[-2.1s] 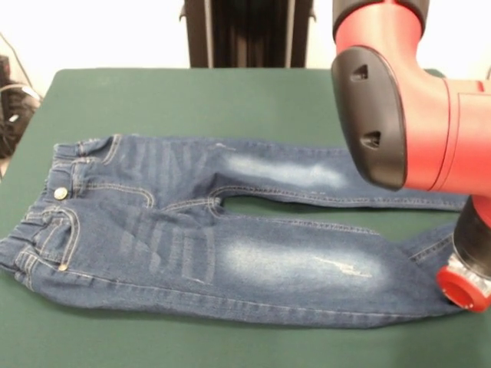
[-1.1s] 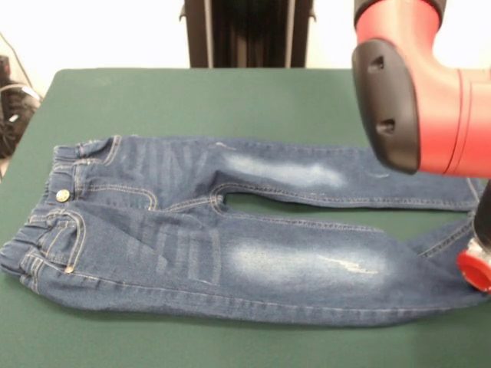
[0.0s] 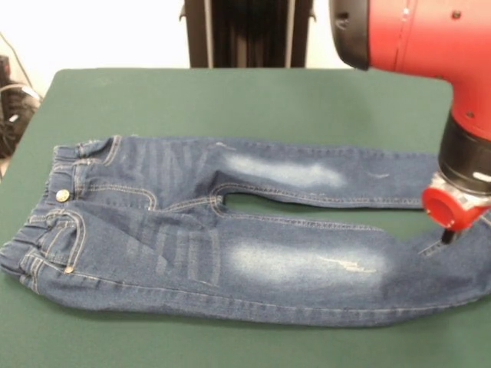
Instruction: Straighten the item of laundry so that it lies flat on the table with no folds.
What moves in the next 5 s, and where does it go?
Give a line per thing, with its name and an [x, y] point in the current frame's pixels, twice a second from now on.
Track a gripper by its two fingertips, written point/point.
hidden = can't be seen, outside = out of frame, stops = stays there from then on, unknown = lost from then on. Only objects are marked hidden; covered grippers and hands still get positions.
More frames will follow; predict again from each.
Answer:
gripper: [451, 240]/[451, 240] [432, 241]/[432, 241] [429, 239]/[429, 239] [433, 243]/[433, 243] [435, 244]/[435, 244] [443, 251]/[443, 251] [472, 272]/[472, 272] [484, 280]/[484, 280] [474, 262]/[474, 262] [447, 227]/[447, 227] [394, 172]/[394, 172]

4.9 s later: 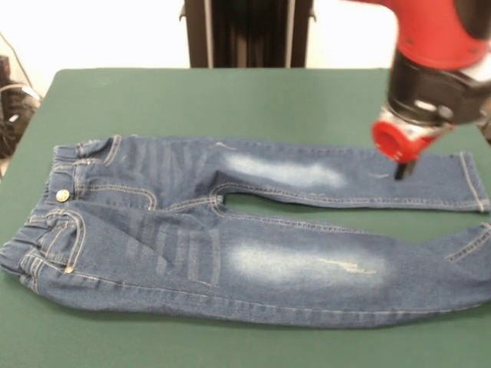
gripper: [411, 184]/[411, 184] [328, 153]/[328, 153] [277, 137]/[277, 137] [265, 131]/[265, 131] [196, 121]/[196, 121] [143, 113]/[143, 113] [151, 119]/[151, 119] [160, 126]/[160, 126] [142, 126]/[142, 126] [100, 127]/[100, 127] [81, 145]/[81, 145]

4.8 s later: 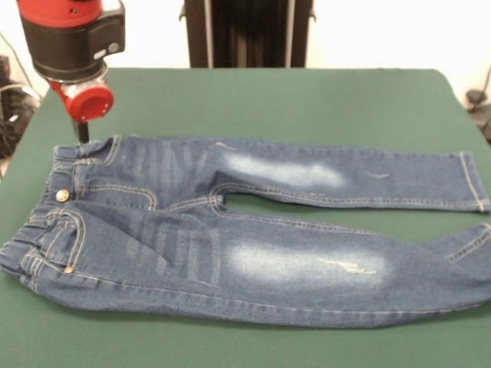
gripper: [84, 138]/[84, 138] [83, 155]/[83, 155] [97, 177]/[97, 177] [121, 190]/[121, 190] [134, 203]/[134, 203] [132, 202]/[132, 202] [113, 180]/[113, 180] [62, 124]/[62, 124] [52, 124]/[52, 124] [76, 126]/[76, 126] [95, 141]/[95, 141]

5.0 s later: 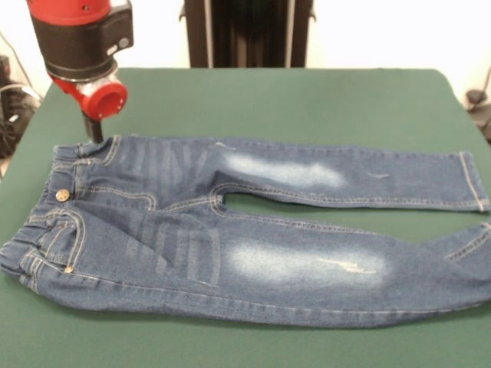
gripper: [96, 142]/[96, 142] [115, 167]/[115, 167] [143, 182]/[143, 182] [148, 188]/[148, 188] [144, 190]/[144, 190] [144, 190]/[144, 190] [143, 190]/[143, 190] [142, 189]/[142, 189] [130, 185]/[130, 185] [114, 168]/[114, 168] [84, 150]/[84, 150]

